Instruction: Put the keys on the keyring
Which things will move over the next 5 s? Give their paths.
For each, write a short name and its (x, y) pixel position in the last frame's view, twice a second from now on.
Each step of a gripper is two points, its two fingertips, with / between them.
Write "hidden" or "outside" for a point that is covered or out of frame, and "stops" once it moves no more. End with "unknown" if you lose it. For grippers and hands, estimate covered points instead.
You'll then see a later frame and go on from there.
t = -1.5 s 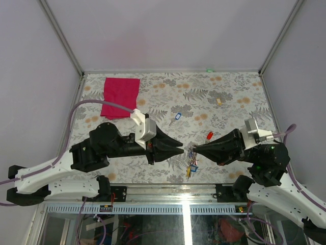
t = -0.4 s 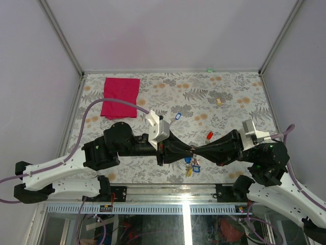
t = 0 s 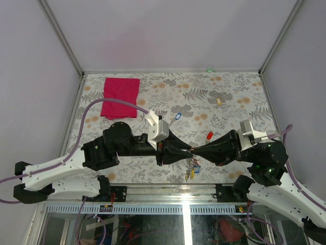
large metal keyring with tagged keys: (191, 163) (191, 162) (191, 162) (191, 162) (190, 159) (185, 163) (185, 165) stops
robot's left gripper: (192, 149)/(193, 155) (191, 148)/(191, 154) (193, 150)/(193, 154) (192, 152)/(192, 153) (189, 151)/(189, 151) (182, 155)/(182, 156) (183, 157)/(183, 158) (182, 158)/(182, 159) (178, 155)/(179, 160) (183, 152)/(184, 159) (184, 157)/(184, 158)
robot's right gripper: (192, 150)/(192, 150) (192, 150)/(192, 150) (194, 151)/(194, 151) (194, 151)/(194, 148) (198, 154)/(199, 147) (190, 157)/(190, 150) (185, 159)/(185, 153) (183, 157)/(183, 157) (188, 156)/(188, 156) stops

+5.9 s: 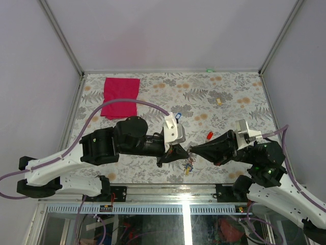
robot's left gripper: (189, 156)/(189, 157) (187, 154)/(188, 156) (185, 147)/(186, 153) (188, 147)/(190, 153) (190, 146)/(192, 153) (194, 149)/(195, 154) (193, 149)/(194, 153) (193, 150)/(194, 152) (193, 151)/(193, 152) (192, 149)/(192, 150) (192, 147)/(193, 148)
robot's right gripper: (191, 148)/(191, 148) (193, 146)/(193, 146) (193, 147)/(193, 147) (193, 147)/(193, 147) (192, 149)/(192, 149) (191, 150)/(191, 150) (193, 150)/(193, 150) (193, 149)/(193, 149) (201, 152)/(202, 146) (205, 154)/(207, 146) (201, 153)/(202, 146)

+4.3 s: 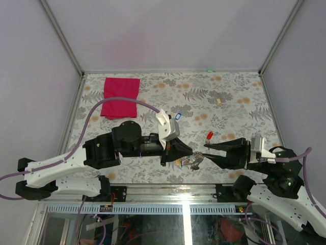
large metal keyring with tagged keys: (191, 159) (190, 157) (189, 156) (189, 157) (189, 161) (189, 163) (194, 153) (198, 140) (199, 132) stops
robot's left gripper: (193, 151)/(193, 152) (193, 148)/(193, 149) (192, 146)/(193, 147) (192, 147)/(193, 148) (192, 155)/(192, 156) (192, 157)/(192, 158) (188, 146)/(190, 156) (173, 124)/(182, 135) (176, 118)/(187, 128) (184, 121)/(194, 130) (183, 118)/(193, 127)
robot's right gripper: (203, 153)/(205, 145) (204, 153)/(206, 146) (200, 153)/(201, 146) (197, 158)/(198, 145) (197, 165)/(197, 151) (192, 166)/(191, 162) (194, 162)/(194, 159) (202, 144)/(203, 141) (201, 137)/(202, 134) stops

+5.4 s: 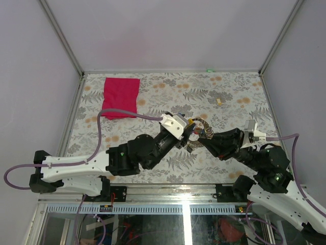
large metal keyring with tagged keys: (199, 132) (199, 132) (199, 132) (199, 133) (198, 134) (194, 139) (193, 140) (193, 140) stops
robot's left gripper: (186, 116)/(194, 123) (187, 117)/(196, 124) (187, 118)/(195, 125) (188, 121)/(192, 125) (189, 123)/(192, 126) (186, 126)/(189, 129) (189, 132)/(191, 136) (190, 135)/(192, 138) (183, 129)/(186, 132) stops
robot's right gripper: (199, 138)/(200, 135) (199, 138)/(200, 135) (199, 138)/(200, 135) (199, 138)/(200, 135) (199, 139)/(200, 136) (210, 145)/(214, 136) (214, 150)/(215, 145) (212, 151)/(212, 147) (211, 139)/(213, 136) (204, 141)/(206, 135) (201, 139)/(202, 135)

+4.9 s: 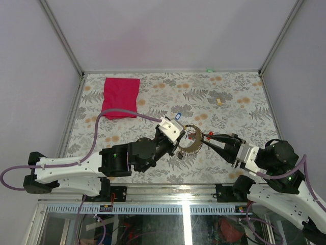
large metal keyring with tagged keys: (191, 140) (191, 140) (191, 140) (190, 140) (190, 140) (190, 140) (190, 140) (189, 140) (189, 140) (190, 141) (198, 150)
robot's left gripper: (182, 129)/(185, 132) (182, 129)/(184, 132) (181, 129)/(184, 132) (181, 129)/(184, 132) (181, 129)/(184, 132) (180, 129)/(183, 132) (180, 129)/(183, 132) (181, 129)/(183, 132) (181, 129)/(183, 132) (180, 129)/(183, 132) (191, 140)/(193, 143)
robot's right gripper: (201, 139)/(203, 135) (202, 136)/(202, 136) (205, 135)/(205, 134) (204, 136)/(204, 134) (202, 136)/(204, 133) (202, 135)/(204, 131) (203, 133)/(205, 129) (205, 131)/(206, 129) (204, 132)/(206, 129) (204, 131)/(204, 131) (212, 139)/(212, 139)

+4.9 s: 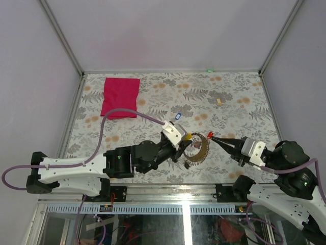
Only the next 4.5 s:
large metal keyring with tagged keys: (197, 149) (204, 157) (214, 156) (209, 155) (204, 155) (203, 156) (205, 156) (204, 157) stops
robot's left gripper: (189, 138)/(191, 141) (197, 144)/(200, 148) (188, 142)/(193, 149) (199, 154)/(201, 158) (202, 153)/(202, 156) (204, 154)/(205, 156) stops
robot's right gripper: (211, 137)/(211, 137) (217, 146)/(217, 146) (216, 147)/(216, 147) (212, 144)/(212, 144) (210, 148)/(210, 148) (208, 149)/(208, 149) (209, 151)/(209, 151) (208, 151)/(208, 151) stops

